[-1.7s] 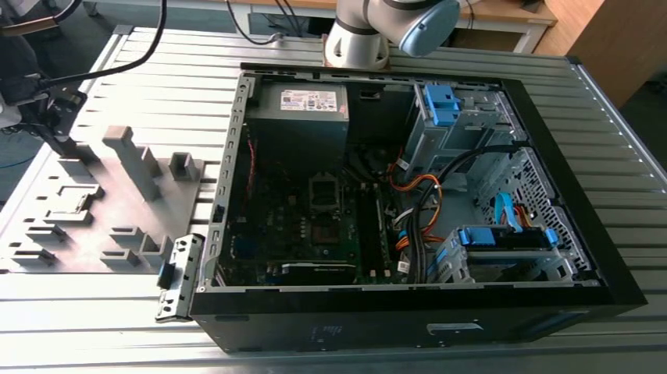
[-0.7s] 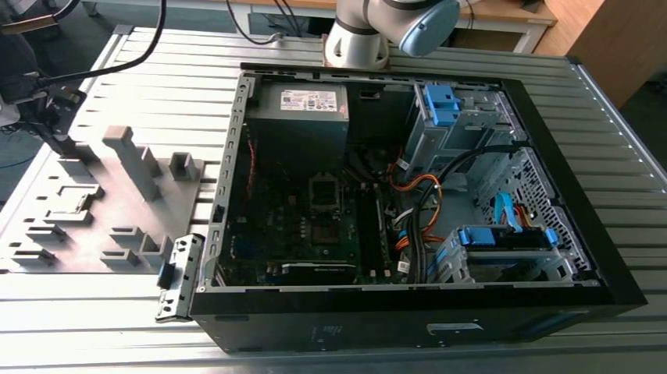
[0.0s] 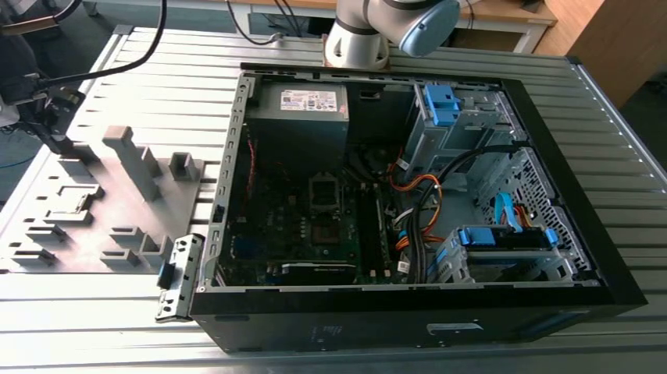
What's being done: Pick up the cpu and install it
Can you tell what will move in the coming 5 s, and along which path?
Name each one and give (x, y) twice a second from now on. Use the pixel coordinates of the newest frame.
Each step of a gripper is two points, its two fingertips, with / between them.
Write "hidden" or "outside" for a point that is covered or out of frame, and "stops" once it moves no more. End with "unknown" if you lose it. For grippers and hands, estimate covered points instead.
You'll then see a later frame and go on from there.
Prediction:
gripper: (70, 156)/(70, 156) (70, 156)/(69, 156) (69, 156)/(69, 156) (67, 156)/(66, 156) (62, 156)/(61, 156) (56, 157)/(56, 157) (55, 160)/(55, 160) (53, 163)/(53, 163) stops

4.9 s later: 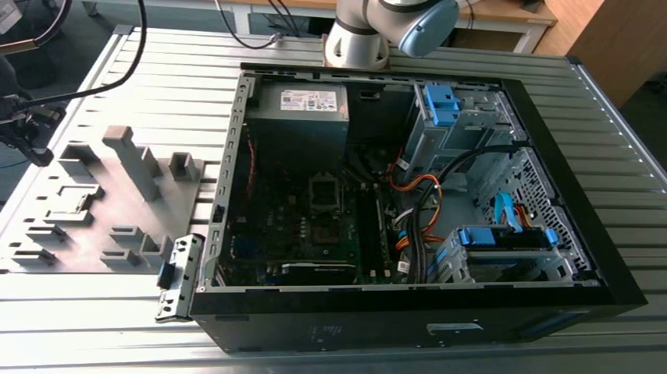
gripper: (53, 168)/(52, 168) (56, 170)/(56, 170) (58, 172)/(57, 172) (58, 175)/(58, 175) (58, 175)/(58, 175) (58, 177)/(58, 177) (59, 182)/(59, 182) (61, 185)/(61, 185) (63, 188)/(63, 188) (65, 191)/(64, 191) (66, 194)/(66, 194)

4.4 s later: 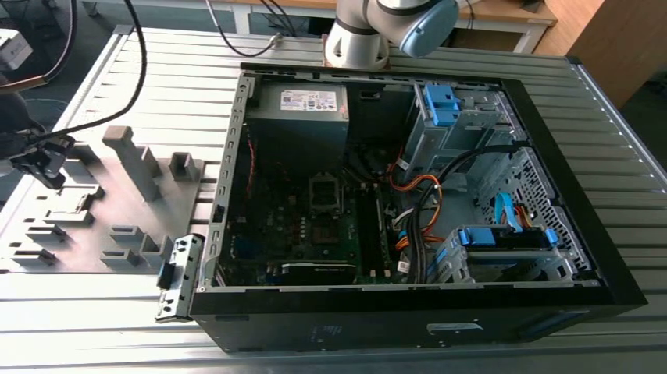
gripper: (64, 190)/(64, 190) (66, 193)/(65, 193) (67, 196)/(67, 196) (68, 197)/(67, 197) (68, 197)/(67, 197) (68, 197)/(67, 197) (69, 198)/(68, 198) (71, 201)/(71, 201) stops

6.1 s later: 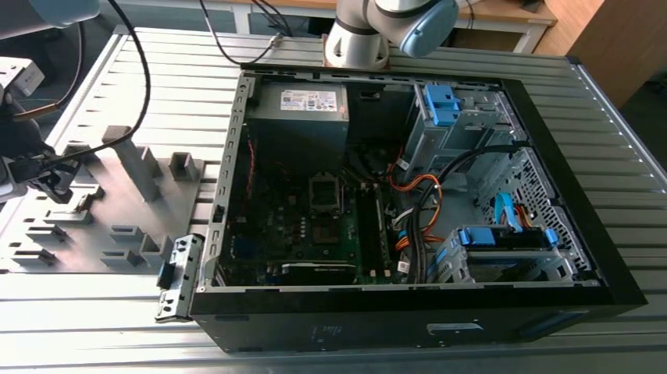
gripper: (73, 205)/(73, 205) (78, 205)/(68, 205) (84, 205)/(61, 204) (89, 205)/(54, 203) (90, 206)/(56, 204) stops

